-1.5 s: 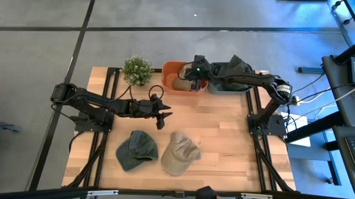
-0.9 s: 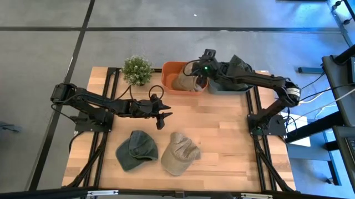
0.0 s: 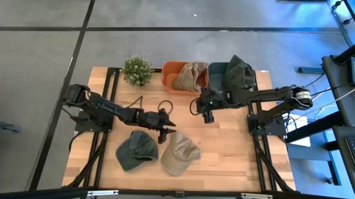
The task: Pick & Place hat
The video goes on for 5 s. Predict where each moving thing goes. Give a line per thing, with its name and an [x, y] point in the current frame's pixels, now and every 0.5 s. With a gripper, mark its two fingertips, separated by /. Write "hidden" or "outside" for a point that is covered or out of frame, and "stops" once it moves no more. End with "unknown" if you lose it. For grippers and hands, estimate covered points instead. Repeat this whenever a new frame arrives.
tan baseball cap: [180, 154] [180, 152] [180, 149] [181, 146] [183, 143] [184, 143] [183, 143] [181, 144] [181, 144] [183, 142] [186, 135]
robot's left gripper: [176, 126]/[176, 131] [177, 138]/[176, 142] [176, 134]/[176, 138] [178, 132]/[178, 132] [182, 130]/[182, 130] [181, 130]/[181, 130] [181, 128]/[181, 128] [180, 130]/[180, 130] [179, 130]/[179, 130] [180, 127]/[179, 128] [181, 121]/[180, 125]
robot's right gripper: [196, 111]/[195, 102] [196, 110]/[195, 101] [197, 110]/[196, 101] [199, 122]/[197, 113] [195, 128]/[191, 119] [198, 133]/[193, 125] [195, 136]/[191, 127] [193, 137]/[190, 130] [193, 132]/[192, 132] [193, 126]/[193, 126] [194, 124]/[194, 124]

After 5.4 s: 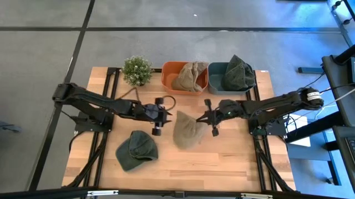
tan baseball cap: [188, 130] [184, 110] [181, 90] [177, 74] stops
robot's left gripper: [171, 115]/[171, 120] [161, 112]/[162, 117] [158, 122]/[158, 127] [157, 122]/[158, 127] [157, 122]/[158, 127] [157, 122]/[158, 127] [157, 123]/[158, 128] [155, 134]/[154, 138] [148, 132]/[148, 136] [150, 135]/[149, 140] [148, 137]/[148, 140]
robot's right gripper: [195, 121]/[195, 121] [185, 89]/[185, 89] [176, 62]/[176, 62] [174, 67]/[174, 67] [171, 71]/[171, 71] [178, 69]/[178, 69] [178, 71]/[179, 67] [185, 74]/[188, 66] [187, 94]/[189, 85] [187, 97]/[189, 89] [187, 98]/[189, 89]

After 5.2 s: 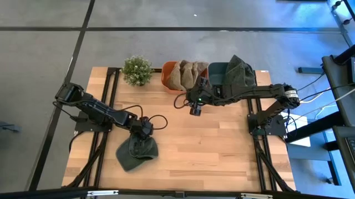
dark green baseball cap: [137, 151] [154, 133] [171, 115] [177, 112] [180, 113] [183, 114] [183, 115] stops
robot's left gripper: [148, 137]/[148, 138] [161, 125]/[161, 125] [169, 103]/[169, 103] [166, 98]/[166, 98] [173, 109]/[173, 109] [188, 124]/[188, 125] [190, 125]/[190, 128] [189, 121]/[189, 126] [176, 108]/[177, 112] stops
robot's right gripper: [187, 99]/[190, 91] [192, 113]/[195, 105] [186, 121]/[187, 114] [193, 115]/[196, 107] [196, 114]/[199, 106] [199, 115]/[201, 107] [200, 117]/[202, 110] [200, 117]/[203, 110] [198, 118]/[201, 111] [189, 126]/[192, 119] [189, 129]/[193, 123]

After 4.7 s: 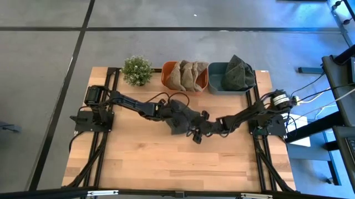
dark green baseball cap: [182, 118] [183, 118] [183, 118] [183, 117] [183, 116] [195, 118] [199, 99] [221, 77] [221, 75] stops
robot's left gripper: [176, 110]/[178, 114] [176, 111]/[179, 114] [176, 112]/[179, 115] [178, 110]/[180, 114] [180, 104]/[182, 111] [170, 105]/[171, 113] [167, 109]/[168, 116] [167, 110]/[168, 117] [166, 108]/[168, 114] [165, 104]/[168, 111] [165, 104]/[168, 111]
robot's right gripper: [188, 130]/[191, 123] [190, 129]/[193, 123] [193, 127]/[194, 125] [193, 124]/[194, 123] [193, 119]/[194, 118] [196, 112]/[197, 111] [207, 89]/[207, 88] [222, 68]/[223, 66] [225, 59]/[226, 57] [232, 61]/[232, 59] [224, 62]/[224, 60]

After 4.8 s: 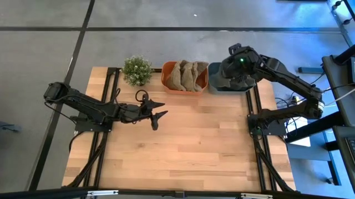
robot's right gripper: [228, 61]/[228, 60] [219, 62]/[218, 60] [215, 61]/[215, 60] [216, 57]/[216, 56] [224, 60]/[223, 59] [222, 65]/[220, 61] [233, 67]/[231, 61] [210, 74]/[209, 68] [222, 80]/[221, 74] [230, 82]/[231, 76] [207, 84]/[209, 77]

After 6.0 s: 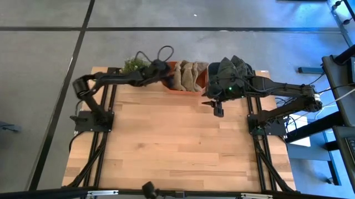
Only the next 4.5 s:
robot's left gripper: [170, 70]/[174, 75] [184, 72]/[188, 77] [180, 69]/[183, 75] [163, 105]/[162, 112] [150, 112]/[148, 118] [148, 108]/[146, 114] [143, 104]/[143, 110] [140, 101]/[140, 107] stops
robot's right gripper: [202, 103]/[202, 96] [204, 105]/[205, 98] [208, 112]/[208, 104] [217, 126]/[215, 120] [220, 129]/[218, 123] [225, 126]/[223, 120] [226, 124]/[224, 118] stops

